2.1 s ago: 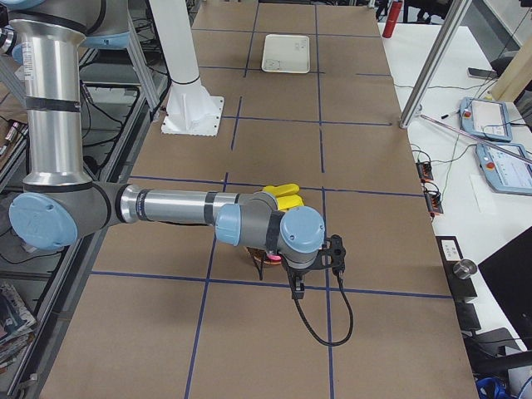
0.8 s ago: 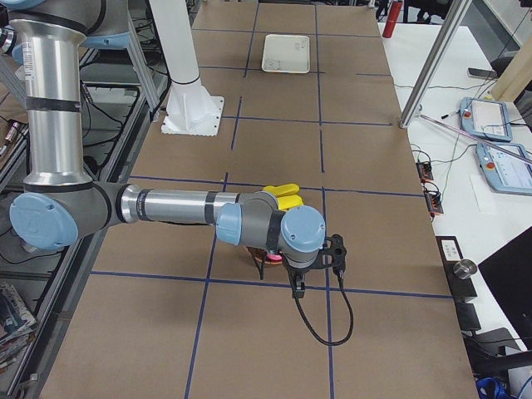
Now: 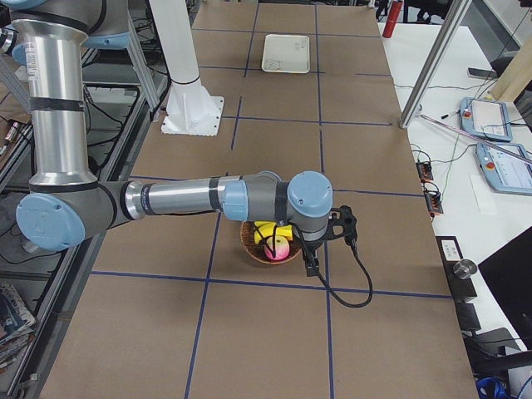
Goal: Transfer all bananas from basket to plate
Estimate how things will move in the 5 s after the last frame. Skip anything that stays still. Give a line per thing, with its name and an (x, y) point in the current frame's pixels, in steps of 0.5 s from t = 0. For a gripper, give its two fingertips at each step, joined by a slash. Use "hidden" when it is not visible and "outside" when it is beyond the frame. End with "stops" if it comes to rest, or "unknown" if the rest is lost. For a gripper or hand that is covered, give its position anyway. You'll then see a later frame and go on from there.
robot's right gripper: (305, 236)/(310, 267) (301, 197)/(307, 225) (289, 161)/(295, 183) (274, 154)/(281, 174) (267, 168)/(273, 183) (266, 181)/(270, 191) (265, 185)/(270, 197) (266, 188)/(271, 199) (267, 189)/(271, 198) stops

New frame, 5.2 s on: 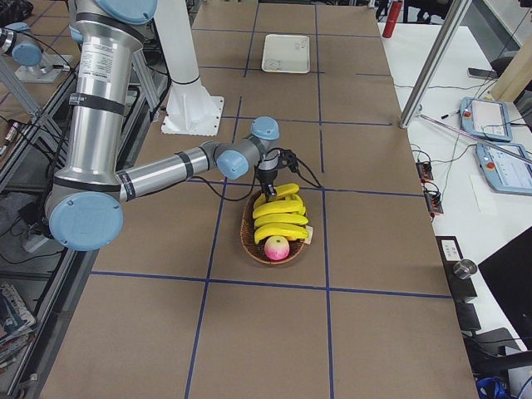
yellow banana: (277, 192) (277, 191) (274, 185) (270, 175) (271, 157) (283, 122) (287, 94) (285, 74) (280, 66) (277, 61) (274, 57)
robot's left gripper: outside outside outside outside outside outside (311, 15)/(311, 17) (314, 33)/(316, 30) (303, 39)/(306, 32) (292, 48)/(294, 40) (285, 57)/(286, 49)
robot's right gripper: (265, 193)/(269, 202) (266, 193)/(270, 202) (267, 192)/(271, 200) (265, 183)/(269, 191) (255, 159)/(258, 167) (270, 124)/(273, 132) (280, 89)/(281, 98) (274, 72)/(274, 81) (268, 64)/(269, 73) (265, 59)/(266, 68) (261, 56)/(262, 65)

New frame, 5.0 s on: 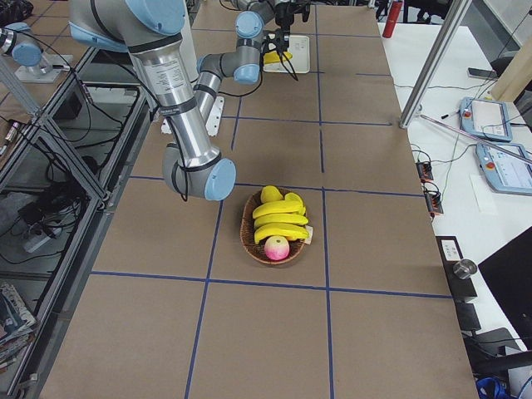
yellow banana: (274, 57) (274, 56) (275, 55) (275, 58) (279, 56) (287, 46) (292, 40) stops
robot's left gripper: (286, 57)/(287, 48) (281, 61)/(282, 53) (280, 62)/(280, 59) (279, 63)/(279, 61) (288, 64)/(289, 63) (301, 52)/(303, 53) (297, 41)/(299, 44) (295, 41)/(296, 43) (294, 40)/(296, 43) (296, 36)/(299, 42) (306, 18)/(308, 26)
robot's right gripper: (261, 56)/(262, 66) (261, 54)/(262, 64) (262, 53)/(263, 63) (262, 45)/(264, 65) (265, 43)/(266, 65) (271, 48)/(272, 71) (272, 50)/(273, 72) (273, 50)/(273, 72) (274, 50)/(274, 72) (274, 49)/(274, 72) (271, 61)/(271, 84)

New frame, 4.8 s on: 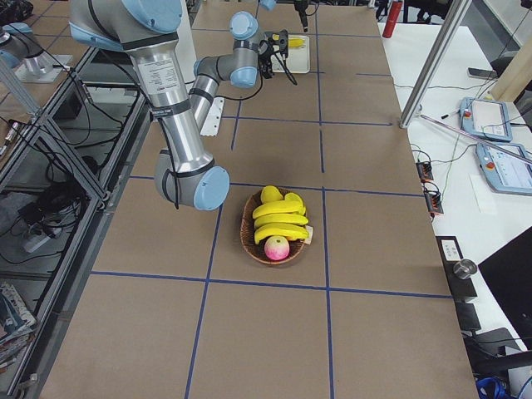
yellow banana: (278, 207) (278, 207) (278, 207) (278, 207) (278, 207) (278, 207) (278, 207) (278, 208) (278, 208) (277, 206) (277, 194)
robot's left gripper: (303, 24)/(305, 33) (309, 10)/(310, 18) (312, 2)/(310, 11) (312, 1)/(310, 9) (309, 10)/(309, 13) (306, 18)/(306, 20) stops
robot's right gripper: (272, 52)/(273, 74) (272, 88)/(269, 110) (269, 122)/(267, 143) (265, 147)/(266, 168) (266, 175)/(270, 196) (265, 193)/(269, 214) (262, 197)/(266, 216) (262, 200)/(265, 216) (263, 201)/(266, 215) (264, 204)/(266, 212) (266, 192)/(267, 201)

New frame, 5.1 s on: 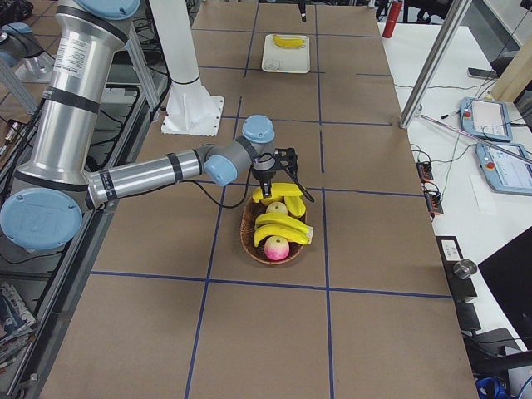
yellow banana: (277, 191) (283, 146) (289, 100) (283, 77) (276, 66) (275, 65) (274, 63) (274, 62) (277, 63) (279, 64) (284, 60)
robot's left gripper: (304, 21)/(305, 23) (306, 24)/(307, 25) (307, 36)/(311, 33) (298, 43)/(303, 38) (289, 53)/(293, 47) (282, 60)/(286, 53) (276, 67)/(280, 60) (275, 67)/(277, 64) (275, 67)/(276, 64) (277, 68)/(278, 65) (291, 65)/(293, 65)
robot's right gripper: (266, 186)/(268, 195) (278, 139)/(280, 150) (283, 92)/(283, 102) (268, 71)/(269, 81) (263, 62)/(264, 71) (261, 61)/(263, 70) (260, 60)/(261, 69) (260, 60)/(261, 70) (259, 58)/(261, 70) (259, 51)/(261, 72) (262, 53)/(265, 74)

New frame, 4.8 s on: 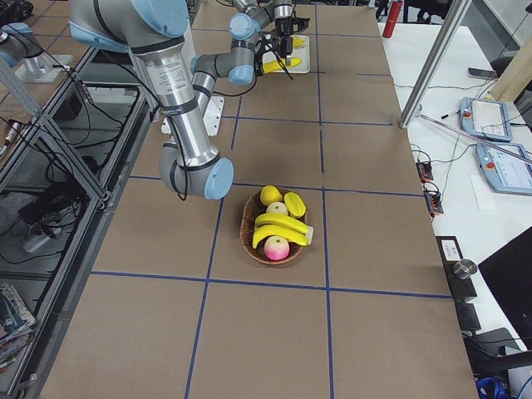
yellow banana: (281, 64) (289, 52) (291, 47) (291, 44) (291, 46) stops
robot's left gripper: (286, 68)/(288, 66) (294, 56)/(296, 57) (296, 43)/(298, 46) (295, 43)/(297, 46) (294, 43)/(297, 48) (294, 39)/(299, 45) (296, 42)/(300, 46) (294, 48)/(298, 52) stops
robot's right gripper: (260, 51)/(262, 72) (266, 58)/(268, 79) (268, 61)/(270, 82) (268, 61)/(270, 82) (269, 61)/(271, 82) (273, 83)/(273, 104) (272, 131)/(272, 149) (278, 162)/(275, 179) (285, 180)/(280, 195) (283, 192)/(280, 207) (283, 202)/(280, 215)

